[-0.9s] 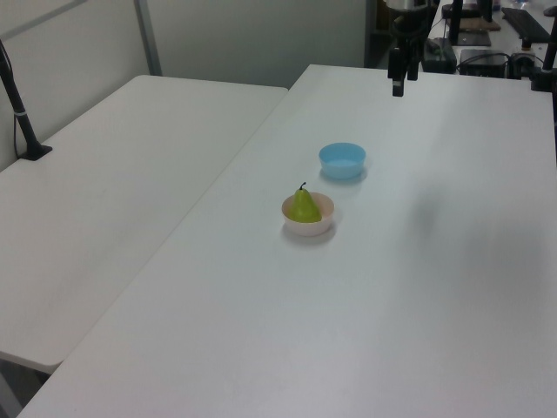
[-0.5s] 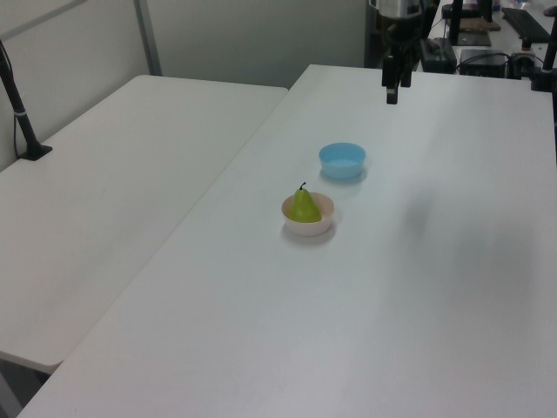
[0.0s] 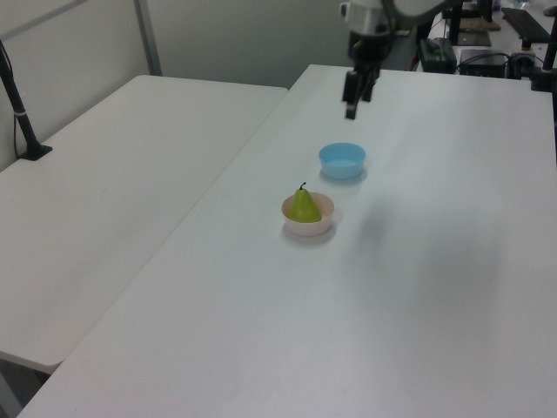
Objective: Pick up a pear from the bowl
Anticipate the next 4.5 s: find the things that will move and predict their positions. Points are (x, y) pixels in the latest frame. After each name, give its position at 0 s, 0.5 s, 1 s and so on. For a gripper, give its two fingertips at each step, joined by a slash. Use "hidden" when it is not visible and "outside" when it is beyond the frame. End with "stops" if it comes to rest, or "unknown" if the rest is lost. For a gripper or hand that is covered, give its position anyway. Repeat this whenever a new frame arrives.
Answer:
green pear: (304, 211) (304, 211) (304, 211) (303, 211) (297, 188) (345, 140) (391, 150) (405, 170) (411, 184) (412, 184)
gripper: (367, 102)/(352, 118) (322, 166)/(308, 186) (313, 191)/(301, 213) (310, 206)/(300, 225) (303, 191)/(293, 208) (347, 134)/(339, 148) (397, 146)/(395, 160) (405, 171)/(404, 186) (402, 166)/(402, 186) (398, 112)/(393, 131)

